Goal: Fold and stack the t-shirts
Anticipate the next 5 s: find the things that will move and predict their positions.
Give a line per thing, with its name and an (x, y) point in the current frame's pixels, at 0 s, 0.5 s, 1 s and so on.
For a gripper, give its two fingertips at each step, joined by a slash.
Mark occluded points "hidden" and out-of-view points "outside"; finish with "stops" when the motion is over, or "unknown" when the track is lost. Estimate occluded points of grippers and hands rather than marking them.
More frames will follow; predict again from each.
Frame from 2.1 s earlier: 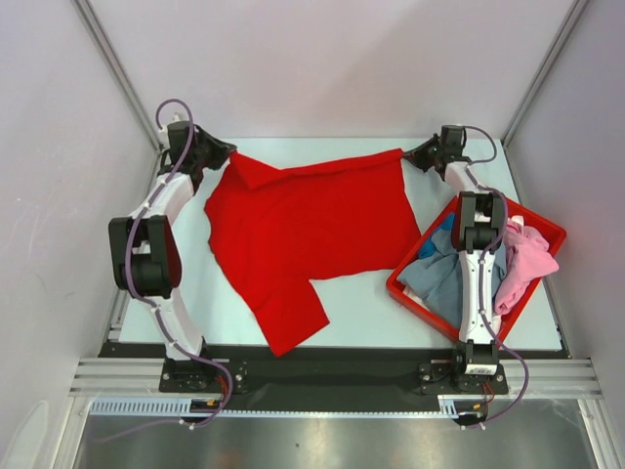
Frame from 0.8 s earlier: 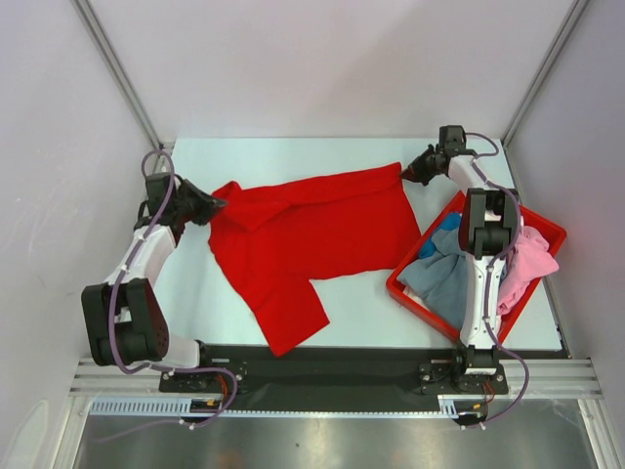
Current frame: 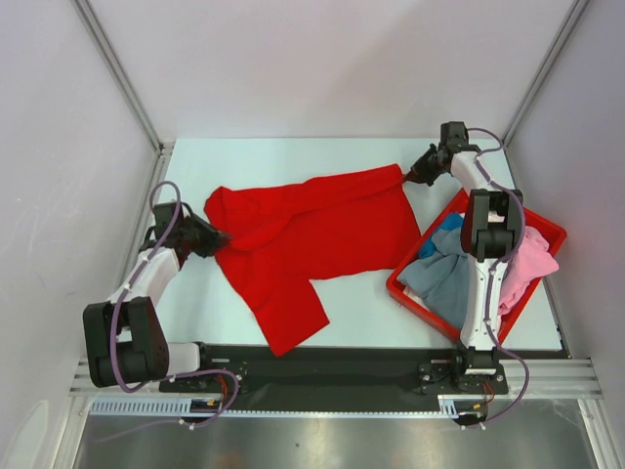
red t-shirt: (303, 237) (303, 237) (303, 237) (303, 237) (303, 237) (303, 237) (303, 237) (302, 237) (300, 232) (296, 221) (295, 217)
robot's left gripper: (228, 240)/(230, 237) (205, 213)/(223, 196) (213, 192)/(219, 185) (218, 196)/(222, 181) (219, 195)/(220, 180) (219, 194)/(219, 182) (219, 191)/(219, 190) (220, 185)/(220, 185) (216, 177)/(216, 177) (210, 176)/(210, 176) (203, 174)/(205, 155)
robot's right gripper: (405, 179)/(405, 179) (405, 161)/(418, 171) (394, 161)/(407, 170) (395, 159)/(409, 167) (395, 156)/(408, 165) (393, 155)/(405, 163) (393, 160)/(404, 168) (391, 164)/(399, 169) (396, 162)/(396, 162) (398, 151)/(398, 151) (399, 146)/(406, 154)

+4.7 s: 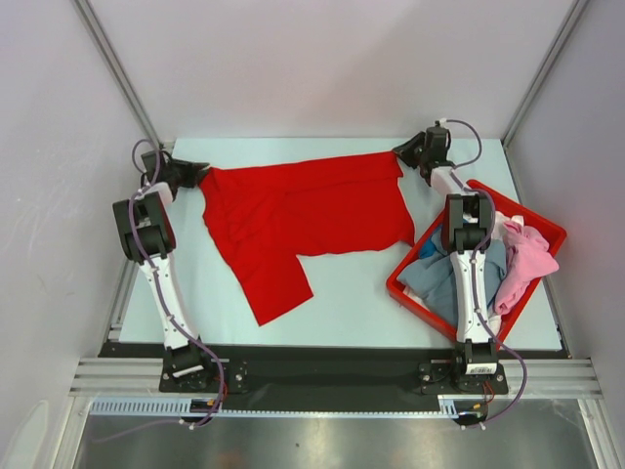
red t-shirt: (295, 217) (295, 217) (295, 217) (293, 218) (283, 220) stops
robot's left gripper: (207, 170)/(207, 165) (201, 177)/(206, 160) (222, 206)/(232, 195) (207, 226)/(216, 214) (181, 231)/(193, 216) (195, 220)/(211, 205) (204, 227)/(217, 214) (208, 224)/(223, 208) (206, 222)/(215, 213) (205, 234)/(214, 225) (208, 232)/(215, 225)
robot's right gripper: (395, 150)/(396, 152) (413, 154)/(420, 160) (388, 166)/(394, 169) (373, 183)/(381, 186) (381, 195)/(390, 198) (391, 214)/(398, 215) (402, 210)/(408, 212) (387, 172)/(395, 181) (382, 169)/(388, 176) stops

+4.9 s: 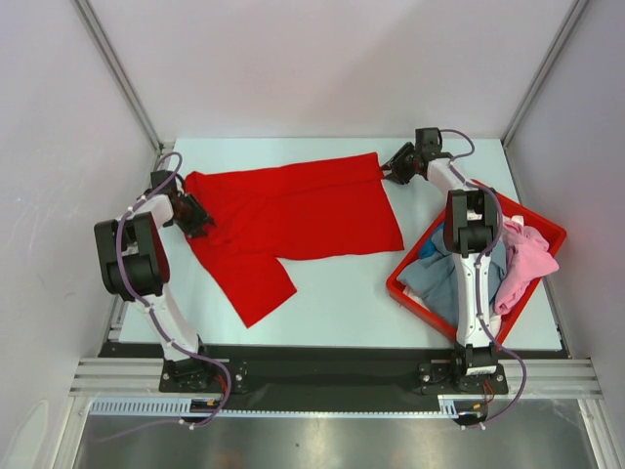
red t-shirt: (281, 220) (281, 220) (281, 220) (281, 220) (280, 218) (280, 212) (279, 204) (278, 205) (279, 209) (280, 214) (281, 218)
robot's left gripper: (208, 232)/(215, 225) (213, 227)/(214, 226) (213, 221)/(214, 221) (214, 217)/(214, 217) (208, 168)/(208, 168) (202, 125)/(202, 125) (196, 102)/(196, 102) (195, 104)/(195, 104) (196, 129)/(196, 129) (199, 149)/(199, 149) (204, 169)/(204, 169)
robot's right gripper: (380, 170)/(385, 177) (381, 173)/(385, 179) (382, 176)/(387, 183) (383, 178)/(384, 180) (380, 156)/(380, 156) (372, 125)/(372, 125) (375, 123)/(375, 123) (375, 121)/(375, 121) (374, 139)/(374, 139) (376, 146)/(376, 146) (379, 164)/(379, 164)

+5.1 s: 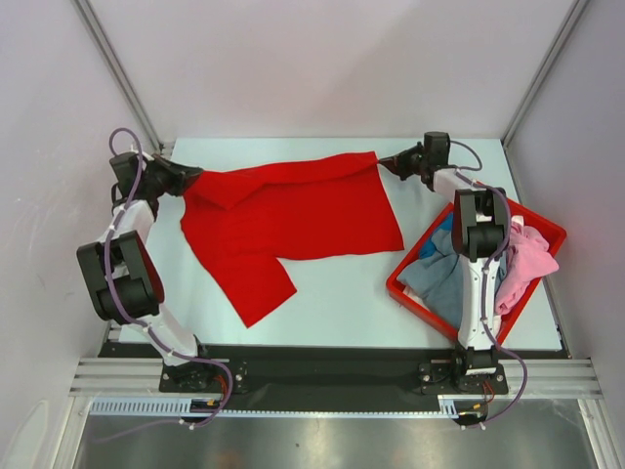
robot's left gripper: (201, 170)/(201, 170) (204, 192)/(204, 192) (201, 196)/(201, 196) (204, 211)/(204, 211) (206, 219)/(206, 219) (209, 226)/(209, 226) (211, 228)/(211, 228) (205, 211)/(205, 211) (206, 209)/(206, 209) (205, 203)/(205, 203) (206, 185)/(206, 185)
robot's right gripper: (381, 162)/(381, 162) (382, 169)/(382, 169) (381, 178)/(381, 178) (386, 173)/(390, 178) (293, 179)/(304, 185) (267, 191)/(277, 198) (261, 199)/(270, 206) (256, 196)/(264, 203) (252, 203)/(258, 210) (254, 198)/(254, 198) (260, 174)/(262, 180)

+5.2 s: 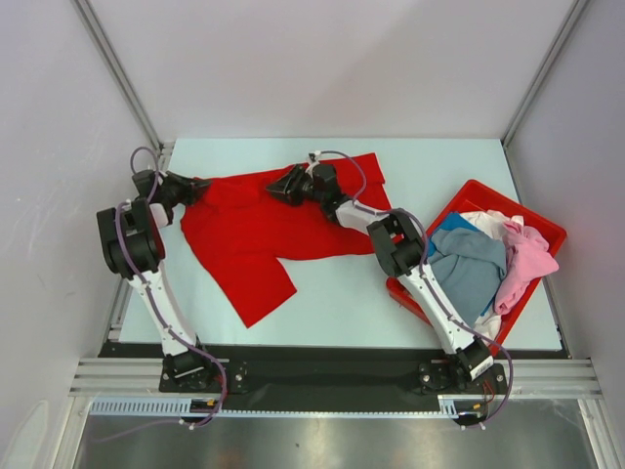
robot's left gripper: (211, 182)/(211, 182) (213, 181)/(213, 181) (211, 175)/(211, 175) (213, 179)/(213, 179) (216, 182)/(216, 182) (218, 185)/(218, 185) (219, 190)/(219, 190) (220, 203)/(220, 203) (224, 221)/(224, 221) (223, 223)/(223, 223) (210, 237)/(218, 222)
robot's right gripper: (266, 189)/(271, 195) (255, 193)/(261, 198) (255, 201)/(259, 203) (256, 197)/(256, 197) (260, 201)/(266, 205) (258, 198)/(262, 200) (262, 201)/(262, 201) (268, 201)/(268, 201) (273, 216)/(273, 216) (275, 221)/(275, 221) (279, 219)/(284, 224)

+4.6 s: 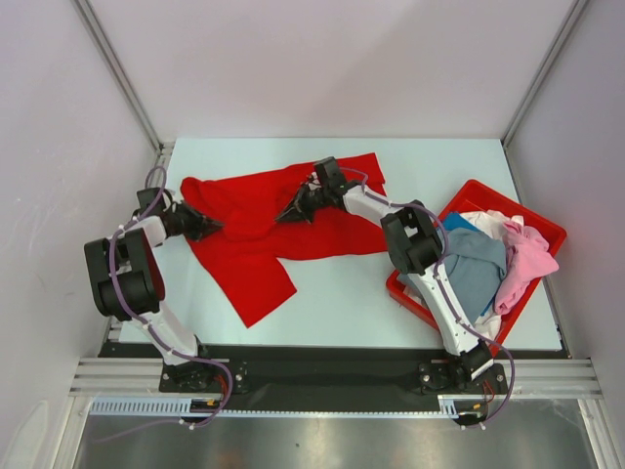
red t-shirt: (281, 221) (281, 221) (281, 221) (281, 221) (281, 221) (281, 220) (279, 216) (275, 208) stops
robot's left gripper: (223, 225)/(223, 225) (198, 224)/(209, 208) (186, 186)/(194, 175) (187, 182)/(193, 171) (192, 186)/(194, 179) (191, 182)/(192, 180) (189, 176)/(189, 176) (186, 172)/(186, 160) (178, 179)/(184, 167) (219, 212)/(229, 201) (219, 212)/(228, 203)
robot's right gripper: (276, 222)/(276, 222) (283, 212)/(294, 221) (356, 168)/(369, 176) (380, 162)/(394, 170) (373, 150)/(382, 158) (370, 152)/(375, 157) (376, 152)/(376, 152) (376, 149)/(377, 150) (397, 142)/(407, 153) (367, 168)/(379, 175) (359, 205)/(364, 208)

